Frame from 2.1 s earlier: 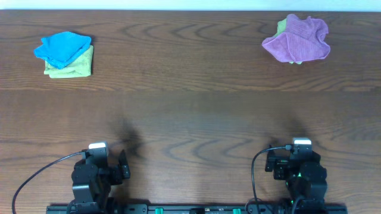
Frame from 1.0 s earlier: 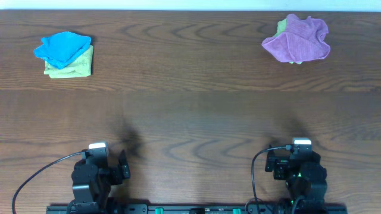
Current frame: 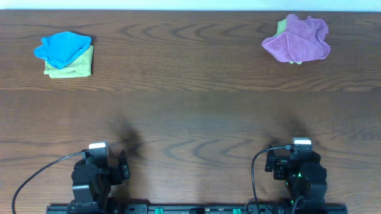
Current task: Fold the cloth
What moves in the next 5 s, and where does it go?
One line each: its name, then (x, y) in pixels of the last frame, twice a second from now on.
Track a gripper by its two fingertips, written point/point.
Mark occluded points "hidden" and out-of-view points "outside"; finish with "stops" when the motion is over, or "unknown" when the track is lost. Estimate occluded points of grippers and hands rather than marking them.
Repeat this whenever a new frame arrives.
purple cloth: (298, 39) (298, 39) (298, 39) (298, 39) (298, 39) (298, 39) (298, 39) (297, 39) (294, 38) (283, 39) (244, 53)
robot's right gripper: (271, 146)/(302, 147) (279, 135)/(311, 140) (296, 86)/(328, 97) (313, 49)/(343, 61) (301, 44)/(328, 53) (303, 29)/(328, 40) (292, 39)/(314, 50) (296, 47)/(301, 49) (301, 40)/(301, 40) (295, 38)/(295, 38) (245, 35)/(245, 35)

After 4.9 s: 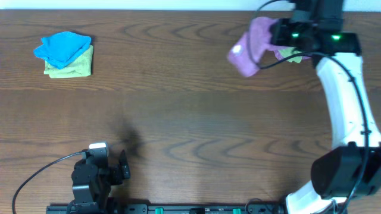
purple cloth: (255, 45) (202, 82) (185, 81) (176, 78) (173, 80) stops
robot's left gripper: (94, 154)/(123, 152) (94, 154)/(123, 152) (94, 154)/(123, 152) (94, 154)/(123, 152) (94, 154)/(123, 152) (94, 154)/(123, 151) (102, 148)/(130, 147) (102, 124)/(131, 119) (124, 103)/(144, 88) (135, 100)/(150, 81) (135, 98)/(150, 80)
robot's right gripper: (264, 30)/(264, 30) (205, 61)/(205, 61) (173, 59)/(173, 59) (161, 55)/(166, 53) (153, 66)/(177, 58) (196, 68)/(223, 71) (203, 84)/(226, 91) (201, 84)/(221, 91) (199, 86)/(218, 94) (199, 86)/(216, 92) (197, 86)/(211, 92)

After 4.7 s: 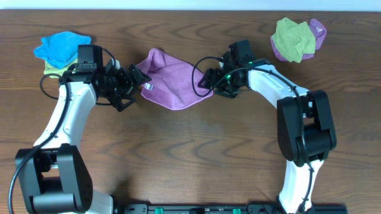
purple cloth: (172, 80) (172, 80) (172, 80) (172, 80) (173, 80) (174, 83) (182, 88) (186, 89) (189, 68) (190, 46) (192, 41)
robot's left gripper: (135, 98)/(150, 79) (136, 100)/(150, 81) (136, 106)/(151, 89) (141, 101)/(152, 90) (152, 96)/(153, 94) (150, 102)/(151, 102) (147, 112)/(147, 112) (151, 117)/(152, 117) (150, 60)/(150, 60) (145, 34)/(145, 34) (145, 29)/(145, 28)
robot's right gripper: (199, 85)/(215, 92) (198, 89)/(208, 93) (206, 93)/(206, 93) (205, 94)/(205, 94) (205, 94)/(205, 94) (209, 97)/(209, 97) (229, 100)/(229, 100) (231, 102)/(231, 102) (227, 54)/(227, 54) (230, 25)/(230, 25) (239, 13)/(239, 13)

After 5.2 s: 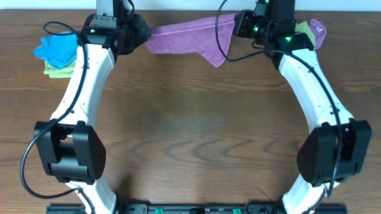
purple cloth: (193, 39) (186, 53) (179, 68) (173, 83) (172, 95) (171, 106) stops
robot's left gripper: (145, 33)/(146, 33) (144, 66)/(144, 66) (139, 89)/(139, 89) (137, 97)/(138, 97) (135, 113)/(135, 113) (132, 127)/(137, 126) (114, 125)/(142, 118) (103, 158)/(128, 144) (122, 159)/(142, 143) (123, 143)/(140, 126) (125, 140)/(142, 122)
robot's right gripper: (236, 19)/(236, 19) (227, 51)/(227, 51) (210, 85)/(210, 85) (213, 84)/(213, 84) (219, 96)/(219, 96) (209, 114)/(227, 110) (206, 109)/(223, 105) (228, 128)/(244, 125) (223, 142)/(238, 144) (220, 144)/(234, 152) (218, 133)/(232, 143)

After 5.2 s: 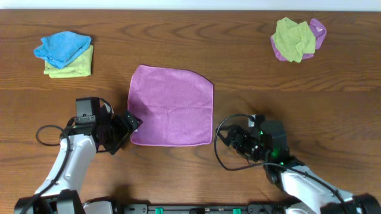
purple cloth: (170, 108) (170, 108) (170, 108) (170, 108) (170, 108) (170, 108) (171, 110) (174, 115) (176, 120) (177, 124) (177, 117)
robot's left gripper: (126, 138)/(141, 121) (131, 137)/(145, 122) (139, 132)/(139, 131) (139, 132)/(140, 132) (140, 132)/(140, 132) (141, 132)/(141, 132) (141, 132)/(141, 131) (141, 132)/(141, 132) (143, 148)/(143, 147) (143, 155)/(144, 155) (143, 141)/(143, 140)
robot's right gripper: (216, 130)/(229, 140) (215, 130)/(227, 140) (210, 133)/(223, 143) (207, 130)/(219, 139) (201, 130)/(214, 139) (200, 131)/(212, 139) (198, 128)/(208, 136) (204, 137)/(204, 137) (208, 150)/(208, 150) (214, 150)/(214, 150) (212, 130)/(212, 130)

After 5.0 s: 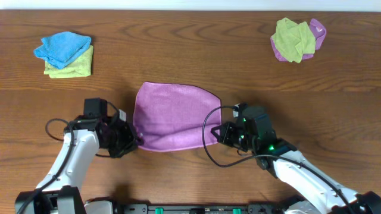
purple cloth: (177, 117) (178, 108) (178, 103) (179, 100) stops
robot's left gripper: (143, 141)/(143, 140) (140, 116)/(140, 116) (141, 100)/(142, 100) (146, 88)/(146, 88) (146, 89)/(146, 89) (142, 90)/(144, 88) (130, 98)/(147, 85) (136, 83)/(137, 83) (155, 89)/(155, 89) (153, 95)/(153, 95) (153, 95)/(153, 95)
robot's right gripper: (212, 130)/(212, 130) (216, 122)/(216, 122) (215, 105)/(215, 105) (217, 96)/(217, 96) (218, 92)/(218, 92) (217, 87)/(220, 88) (213, 88)/(224, 91) (218, 91)/(231, 96) (217, 97)/(231, 104) (216, 104)/(230, 112) (208, 103)/(219, 108)

